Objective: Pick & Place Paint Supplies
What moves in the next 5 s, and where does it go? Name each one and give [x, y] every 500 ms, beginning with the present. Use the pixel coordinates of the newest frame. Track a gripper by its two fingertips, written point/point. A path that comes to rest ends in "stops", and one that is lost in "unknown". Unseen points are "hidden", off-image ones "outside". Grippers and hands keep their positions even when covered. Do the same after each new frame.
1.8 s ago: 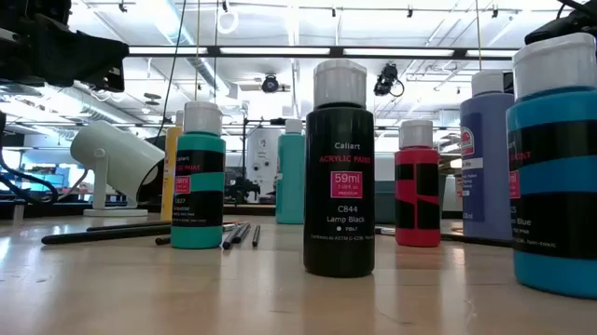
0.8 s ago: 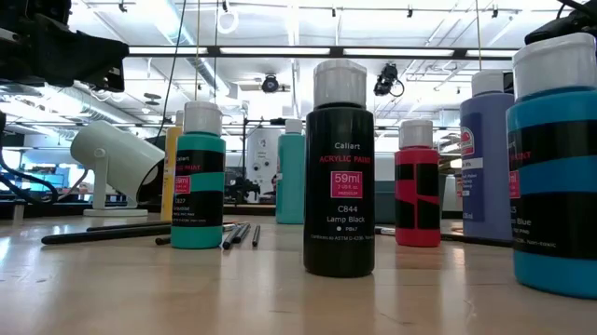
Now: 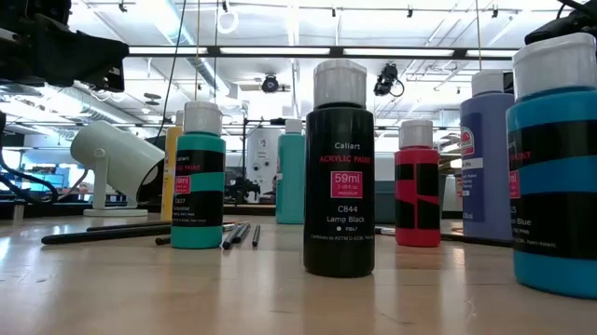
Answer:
robot's left gripper: [126, 52]/[121, 50] [126, 52]/[121, 50] [126, 52]/[121, 50] [126, 52]/[121, 50] [126, 52]/[121, 50] [126, 52]/[121, 50] [126, 52]/[121, 50] [126, 49]/[121, 48] [146, 46]/[143, 42] [150, 30]/[140, 14] outside
robot's right gripper: [464, 106]/[464, 106] [464, 107]/[464, 106] [464, 107]/[464, 106] [464, 107]/[464, 106] [464, 107]/[464, 107] [460, 104]/[459, 104] [464, 87]/[463, 87] [508, 3]/[506, 4] [468, 29]/[468, 29] [472, 12]/[472, 13] outside

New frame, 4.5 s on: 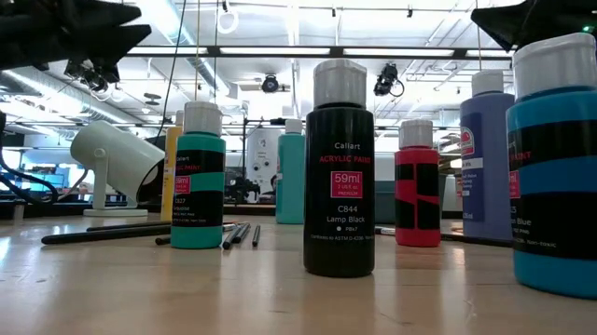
purple paint bottle: [489, 157] [489, 157] [489, 157] [489, 157] [489, 157] [489, 157] [431, 114] [390, 93] [417, 160] hidden hidden
robot's left gripper: [150, 30]/[140, 14] outside [196, 7]/outside [214, 0]/outside stops
robot's right gripper: [472, 12]/[472, 13] outside outside/[444, 2] [447, 24]/[427, 39] [468, 49]/[440, 65] [467, 78]/[438, 89] [428, 41]/[414, 48] [370, 37]/[373, 40] [399, 117]/[405, 118] [407, 137]/[414, 138] [403, 147]/[410, 148]

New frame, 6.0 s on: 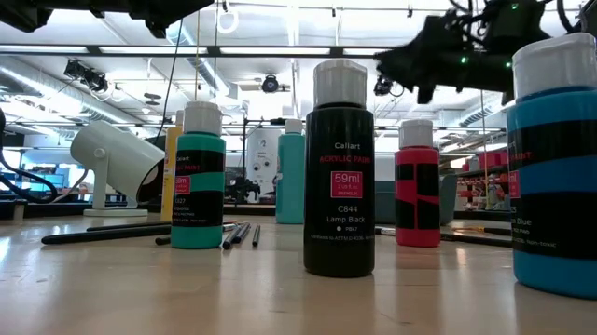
large teal paint bottle: [293, 173] [293, 173] [293, 173] [293, 173] [296, 168] [314, 117] [367, 132] [380, 155] [388, 172] [394, 174] [398, 176]
robot's left gripper: outside [213, 8]/outside [213, 8]/outside [213, 7]/outside [214, 7]/outside [214, 7]/outside [214, 7]/outside [214, 13]/[216, 1] stops
robot's right gripper: [374, 52]/[376, 64] [330, 26]/[329, 39] [280, 98]/[287, 106] [283, 120]/[293, 126] [290, 128]/[295, 131] [315, 68]/[319, 72] [358, 99]/[365, 100] [370, 122]/[377, 122] [381, 140]/[389, 140] [382, 142]/[392, 142] [387, 133]/[398, 132]

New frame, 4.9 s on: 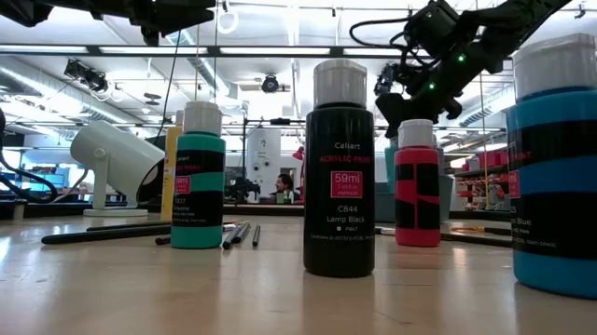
yellow paint bottle: [179, 168] [179, 168] [179, 168] [179, 168] [180, 168] [194, 150] [258, 88] [306, 94] [312, 96] [310, 94] [312, 87]
robot's left gripper: [214, 15]/[216, 2] [214, 15]/[216, 2] [213, 35]/[214, 27] [197, 104]/[204, 97] [195, 128]/[205, 125] [210, 112]/[216, 108] [263, 46]/[268, 39] [317, 55]/[322, 47] [320, 53]/[325, 45] [320, 50]/[325, 43] [322, 43]/[327, 35]
robot's right gripper: [387, 135]/[398, 133] [386, 121]/[398, 120] [356, 83]/[358, 95] [345, 107]/[346, 117] [345, 110]/[347, 119] [345, 110]/[347, 119] [352, 98]/[353, 109] [346, 79]/[345, 90] [332, 51]/[334, 66] [309, 62]/[316, 78] [309, 63]/[312, 76]

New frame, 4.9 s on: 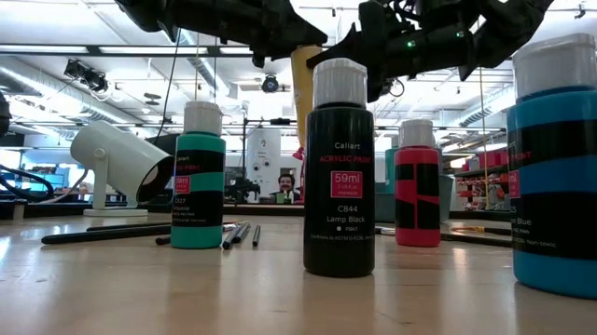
yellow paint bottle: [311, 91] [320, 70] [329, 49] [334, 41] [336, 42] [337, 45] [333, 46] [330, 53] [329, 61] stops
robot's left gripper: [322, 44]/[327, 37] [323, 28]/[327, 24] [286, 29]/[289, 19] [324, 52]/[330, 38] [324, 37]/[330, 23] [325, 34]/[330, 20] [325, 38]/[329, 27] [322, 55]/[326, 45] [320, 62]/[324, 53] stops
robot's right gripper: [309, 65]/[314, 79] [310, 69]/[313, 80] [335, 25]/[339, 38] [336, 8]/[338, 25] [333, 6]/[334, 24] [324, 0]/[325, 18] [325, 1]/[328, 20] [330, 9]/[333, 30] [310, 13]/[315, 32] [305, 8]/[309, 26] [295, 16]/[298, 29]

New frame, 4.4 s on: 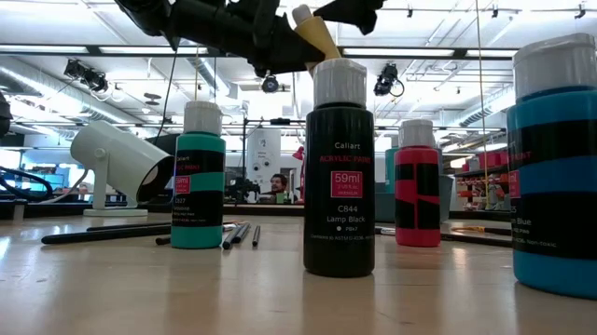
yellow paint bottle: [329, 61] [330, 64] [331, 66] [345, 74] [360, 100] hidden [368, 162] [369, 170] hidden hidden hidden
robot's left gripper: [319, 63]/[324, 56] [319, 62]/[324, 54] [318, 66]/[323, 58] [306, 81]/[316, 76] [302, 88]/[311, 85] stops
robot's right gripper: [310, 0]/[313, 19] [295, 17]/[299, 32] [297, 21]/[299, 28] [330, 58]/[335, 61] [336, 75]/[343, 76] [350, 104]/[358, 106] [360, 131]/[367, 132] [362, 136]/[372, 138] [360, 134]/[370, 136] [355, 106]/[365, 110] [361, 146]/[367, 150]

